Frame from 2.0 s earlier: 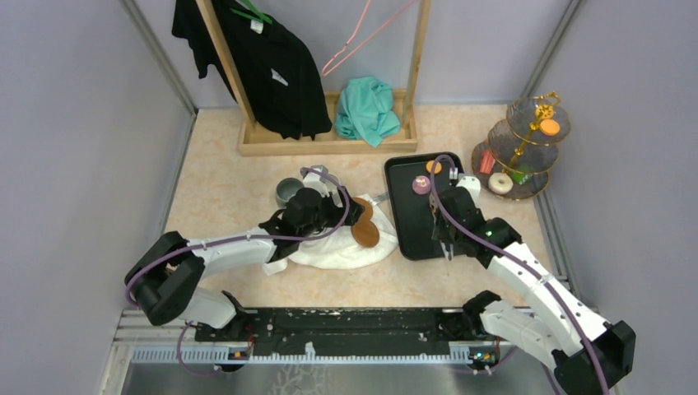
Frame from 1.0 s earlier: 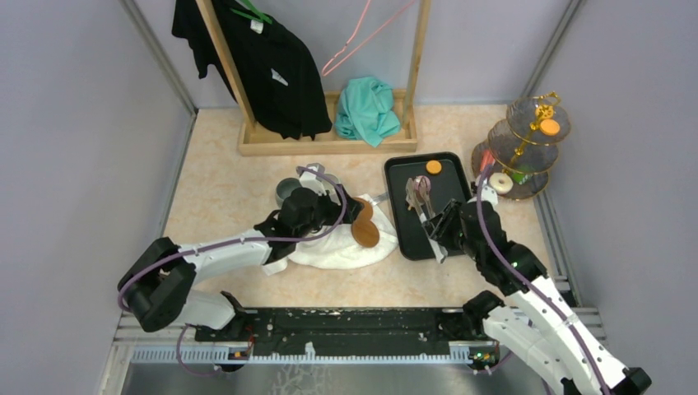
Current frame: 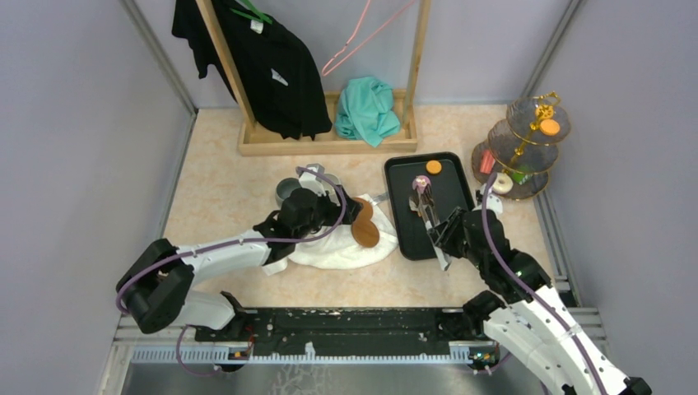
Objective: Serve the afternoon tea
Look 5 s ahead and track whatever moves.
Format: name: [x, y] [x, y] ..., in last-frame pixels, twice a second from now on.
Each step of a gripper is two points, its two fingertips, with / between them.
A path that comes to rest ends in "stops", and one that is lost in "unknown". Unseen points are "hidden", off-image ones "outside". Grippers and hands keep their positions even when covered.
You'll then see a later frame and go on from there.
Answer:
metal tongs: [431, 228] [430, 230] [429, 231] [429, 233] [429, 234] [431, 233] [431, 231] [416, 228] [413, 238] [417, 240] [424, 243]
white cake with red topping: [424, 200] [423, 201] [423, 202] [424, 202] [428, 201] [429, 198] [432, 195] [414, 191] [412, 204] [418, 213] [424, 216]
right gripper: [430, 234]/[443, 228] [428, 237]/[441, 232] [427, 239]/[440, 234] [425, 241]/[439, 237] [423, 241]/[438, 240] [422, 240]/[437, 241] [422, 239]/[437, 240] [413, 240]/[427, 235] [409, 247]/[423, 242] [414, 249]/[428, 245] [420, 251]/[434, 246]

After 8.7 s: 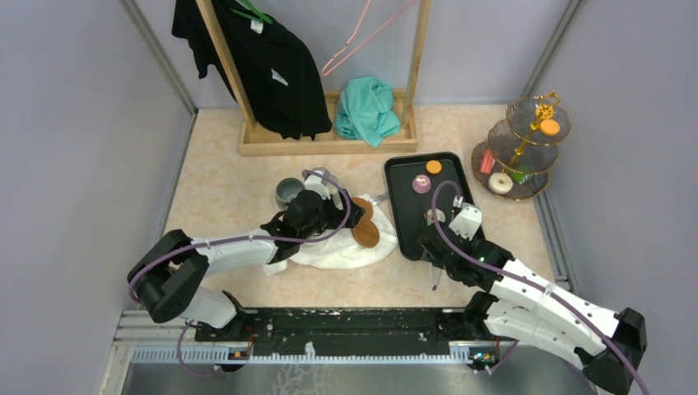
metal tongs: [435, 249] [433, 250] [430, 251] [428, 251] [425, 252] [423, 253] [420, 254] [418, 255] [417, 254] [418, 251] [417, 247]
white cake with red topping: [435, 217] [433, 217] [430, 218] [428, 218] [425, 218] [423, 219] [420, 219] [418, 219] [416, 219] stops
right gripper: [426, 255]/[442, 256] [424, 256]/[439, 257] [422, 257]/[437, 258] [419, 258]/[435, 259] [417, 259]/[432, 259] [415, 260]/[430, 260] [412, 261]/[428, 261] [410, 262]/[425, 262] [409, 260]/[425, 260] [410, 258]/[425, 257] [410, 255]/[425, 253]

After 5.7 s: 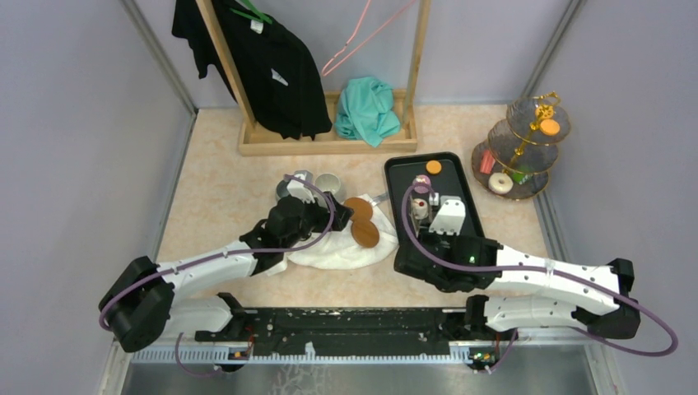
metal tongs: [425, 238] [435, 213] [444, 195] [450, 189] [456, 184] [462, 178] [462, 180] [435, 219] [434, 232] [437, 225] [441, 218]
white cake with red topping: [420, 207] [434, 179] [444, 159] hidden hidden hidden hidden hidden [431, 208] [436, 198] [442, 188]
left gripper: [352, 213]/[342, 202] [356, 210]/[346, 200] [358, 208]/[349, 198] [360, 207]/[351, 197] [363, 205]/[353, 196] [365, 204]/[355, 195] [367, 203]/[357, 194] stops
right gripper: [418, 249]/[434, 248] [426, 227]/[443, 227] [433, 209]/[451, 211] [439, 202]/[457, 204] [446, 195]/[463, 197] [453, 188]/[468, 190] [453, 189]/[468, 190] [427, 226]/[442, 225] [427, 239]/[441, 239] [430, 232]/[445, 232] [434, 225]/[449, 225]

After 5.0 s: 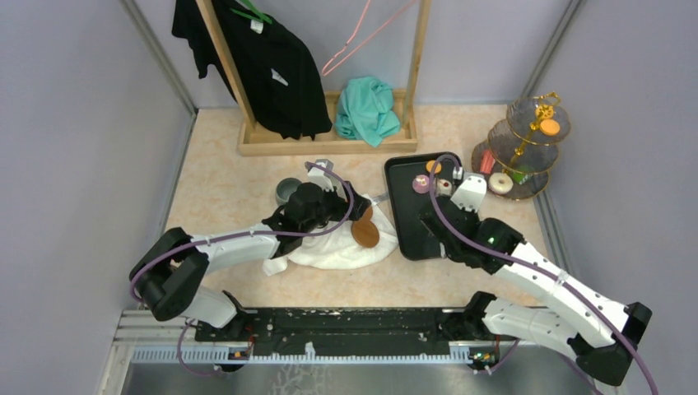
metal tongs: [442, 217] [458, 203] [475, 190] [488, 176] [494, 165] [495, 160] stops
left gripper: [371, 203]/[360, 194] [371, 203]/[361, 194] [372, 203]/[362, 194] [374, 202]/[363, 194] [379, 200]/[368, 191] stops
right gripper: [434, 225]/[449, 225] [450, 211]/[465, 213] [466, 198]/[481, 201] [477, 184]/[493, 188] [483, 172]/[497, 177] [484, 166]/[498, 172] [486, 164]/[500, 170] stops

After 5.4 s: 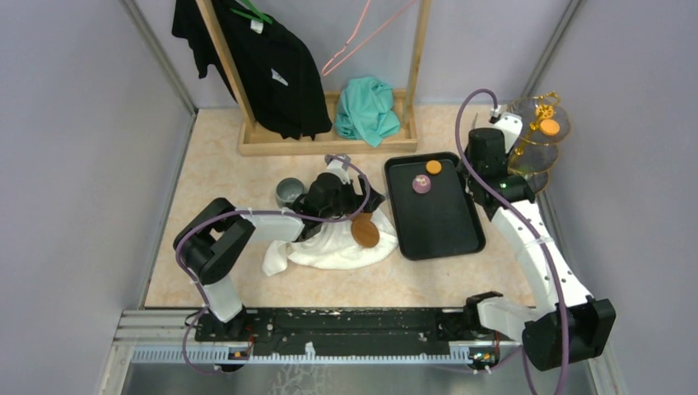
metal tongs: [481, 159] [454, 171] [434, 202] [430, 206] [427, 209] [424, 212] [427, 212] [436, 207] [454, 200] [474, 200] [483, 201]
pink cake: [421, 184] [421, 184] [421, 183] [419, 184] [417, 185] [416, 186] [420, 186] [432, 176] [457, 163] [486, 162] [498, 163]
left gripper: [384, 199]/[373, 189] [383, 199]/[372, 190] [381, 195]/[370, 185] [381, 194]/[370, 185] [381, 194]/[371, 184] [382, 193]/[371, 183] [380, 195]/[369, 185] [374, 200]/[364, 191] [367, 204]/[357, 196] stops
right gripper: [470, 167]/[489, 171] [445, 179]/[462, 180] [427, 209]/[444, 205] [424, 212]/[440, 209] [421, 216]/[436, 212] [419, 218]/[434, 214] [422, 219]/[436, 216] [430, 216]/[445, 214] [445, 209]/[460, 211] [464, 207]/[479, 213] [472, 207]/[487, 214]

